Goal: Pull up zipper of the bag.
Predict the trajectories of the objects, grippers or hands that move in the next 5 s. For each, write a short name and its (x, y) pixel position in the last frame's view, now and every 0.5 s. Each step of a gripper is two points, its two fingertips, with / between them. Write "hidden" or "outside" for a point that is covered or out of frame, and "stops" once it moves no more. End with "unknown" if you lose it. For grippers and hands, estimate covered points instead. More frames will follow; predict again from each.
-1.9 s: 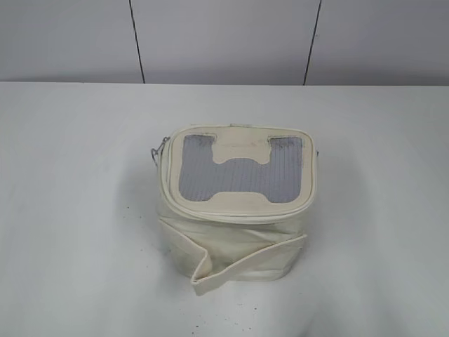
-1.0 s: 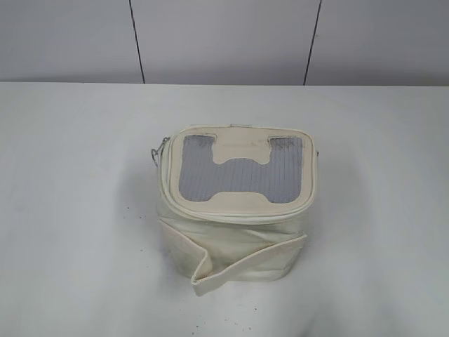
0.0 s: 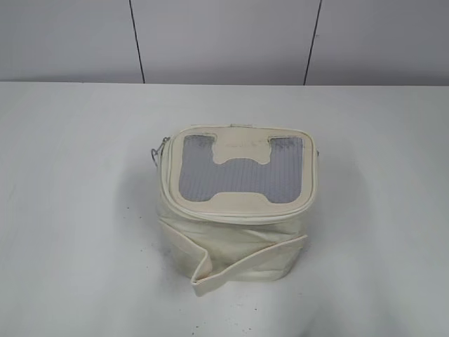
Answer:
robot's left gripper: outside outside outside (36, 137)/(52, 137) (76, 114)/(89, 113) (102, 120)/(112, 120) (120, 147)/(128, 159) (111, 137)/(125, 160) (126, 129)/(134, 164) (135, 118)/(139, 157) (146, 130)/(148, 162)
robot's right gripper: outside outside (423, 121)/outside (298, 84)/(317, 64) (221, 106)/(234, 87) (209, 129)/(219, 113) (213, 137)/(220, 126) (216, 137)/(217, 135) stops

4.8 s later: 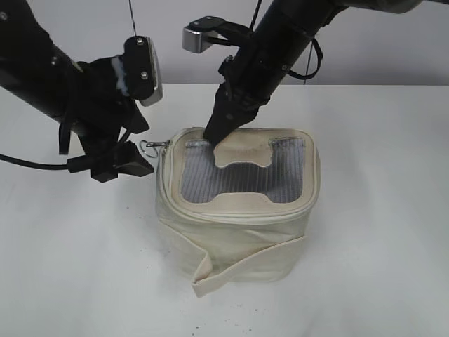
cream bag with mesh lid: (236, 204) (236, 205) (235, 205) (235, 205) (239, 205) (242, 206) stops
metal zipper pull with ring: (154, 147) (150, 151) (146, 155) (149, 165) (182, 194) (215, 223) (249, 228) (257, 231) (256, 239) (258, 239) (254, 240)
robot's left gripper: (145, 128)/(147, 167) (149, 133)/(150, 153) (150, 158)/(150, 158) (128, 178)/(128, 178) (122, 210)/(122, 210) (184, 263)/(184, 263) (257, 241)/(257, 241) (259, 251)/(260, 251) (211, 187)/(226, 211) (172, 85)/(191, 97) (234, 89)/(249, 99)
robot's right gripper: (216, 137)/(217, 136) (216, 137)/(217, 136) (216, 137)/(217, 136) (214, 136)/(215, 135) (212, 136)/(213, 135) (213, 136)/(214, 135) (213, 137)/(214, 136) (214, 137)/(215, 136) (225, 123)/(240, 113) (288, 88)/(307, 82) (332, 118)/(352, 113)

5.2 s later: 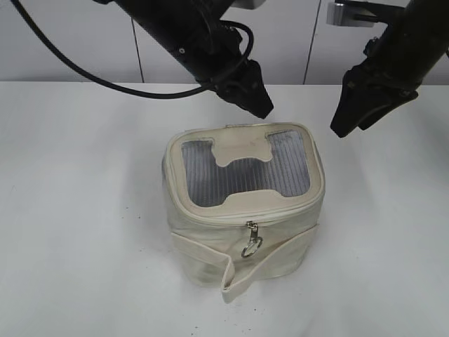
metal zipper pull with ring: (252, 240) (252, 241) (253, 241) (253, 244) (253, 245) (255, 249) (255, 251) (253, 252) stops
robot's left gripper: (254, 104)/(268, 113) (259, 128)/(272, 137) (258, 133)/(271, 141) (261, 134)/(273, 142) (262, 135)/(274, 142) (268, 140)/(272, 143) (269, 147)/(271, 148) stops
robot's right gripper: (341, 131)/(361, 126) (340, 143)/(362, 141) (347, 109)/(369, 101) outside (362, 72)/(388, 65) (386, 107)/(410, 106) (365, 177)/(386, 170) (340, 184)/(356, 177) (317, 173)/(331, 166) (325, 168)/(325, 168) (330, 192)/(339, 188)

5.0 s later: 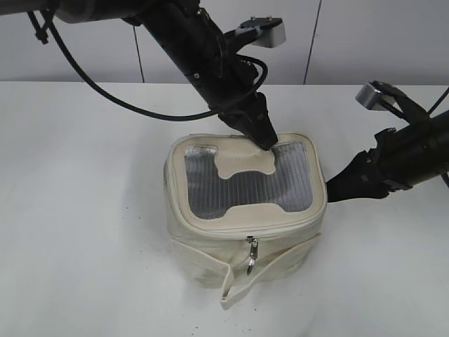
robot's right gripper: (330, 192)/(339, 188) (311, 173)/(323, 168) (314, 175)/(314, 175) (341, 182)/(341, 182) (326, 176)/(339, 168) (307, 163)/(317, 158) (314, 181)/(314, 181) (332, 184)/(332, 184) (315, 175)/(327, 168) (310, 167)/(310, 166) (322, 192)/(322, 192)

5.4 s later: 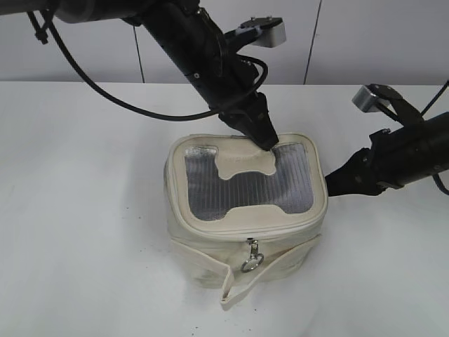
robot's right gripper: (328, 187)/(331, 185) (330, 182)/(342, 176) (320, 184)/(330, 179) (312, 166)/(318, 163) (321, 182)/(321, 182) (331, 185)/(331, 185) (322, 195)/(333, 187) (306, 166)/(315, 157) (314, 170)/(315, 170) (326, 172)/(327, 172) (320, 195)/(334, 184)

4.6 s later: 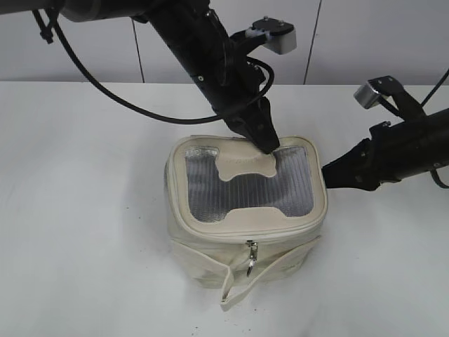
robot's right gripper: (324, 179)/(330, 175) (317, 187)/(331, 176) (303, 175)/(315, 166) (304, 167)/(304, 167) (329, 200)/(329, 200) (340, 189)/(341, 188) (335, 171)/(357, 159) (335, 188)/(358, 177) (329, 194)/(350, 178) (320, 186)/(342, 168) (305, 184)/(320, 166)

